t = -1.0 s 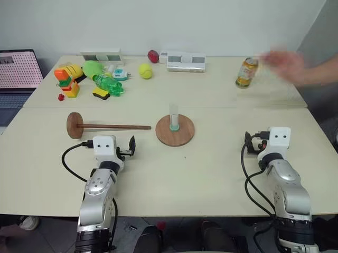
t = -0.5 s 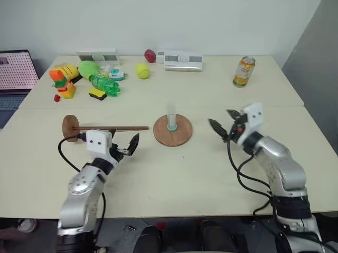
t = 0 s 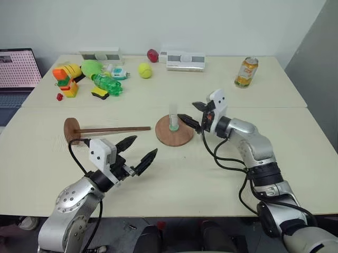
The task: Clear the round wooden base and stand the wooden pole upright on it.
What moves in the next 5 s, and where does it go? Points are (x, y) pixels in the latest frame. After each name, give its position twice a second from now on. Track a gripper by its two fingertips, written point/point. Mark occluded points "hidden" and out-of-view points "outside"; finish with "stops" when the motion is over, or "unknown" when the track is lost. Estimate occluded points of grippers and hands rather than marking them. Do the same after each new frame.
clear tube with green cap: (174, 116) (174, 116) (174, 116) (195, 109) (251, 101) (253, 106) (252, 105) (254, 107) (256, 108) stops
wooden pole with disc end: (97, 130) (95, 135) (95, 137) (95, 137) (95, 137) (95, 137) (95, 137) (97, 136) (100, 135) (99, 131) (95, 129)
left gripper: (137, 136)/(157, 149) (134, 131)/(156, 143) (136, 132)/(157, 144) (145, 132)/(166, 144) (169, 128)/(188, 148) (162, 128)/(181, 145) (135, 132)/(157, 137) (121, 128)/(134, 131) (108, 124)/(111, 126) (100, 123)/(98, 124) (95, 125)/(93, 127)
right gripper: (177, 115)/(192, 103) (163, 114)/(177, 102) (163, 113)/(172, 104) (189, 100)/(199, 94) (245, 89)/(257, 86) (246, 93)/(260, 90) (242, 70)/(267, 66) (220, 95)/(238, 83) (197, 120)/(209, 101) (184, 135)/(193, 111) (185, 134)/(194, 111)

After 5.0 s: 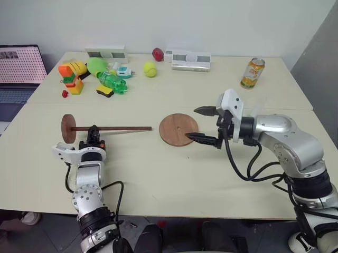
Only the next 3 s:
wooden pole with disc end: (95, 129) (108, 54) (168, 68) (173, 73) (174, 74) (178, 79) (175, 79)
left gripper: (95, 125)/(93, 127) (117, 59)/(118, 62) (171, 74)/(173, 76) (176, 80)/(178, 82) (176, 81)/(178, 83) (171, 109)/(178, 118) (145, 120)/(155, 137)
right gripper: (185, 134)/(194, 111) (190, 142)/(201, 120) (194, 143)/(209, 125) (195, 143)/(211, 127) (195, 142)/(212, 126) (197, 143)/(213, 127) (202, 144)/(218, 127)

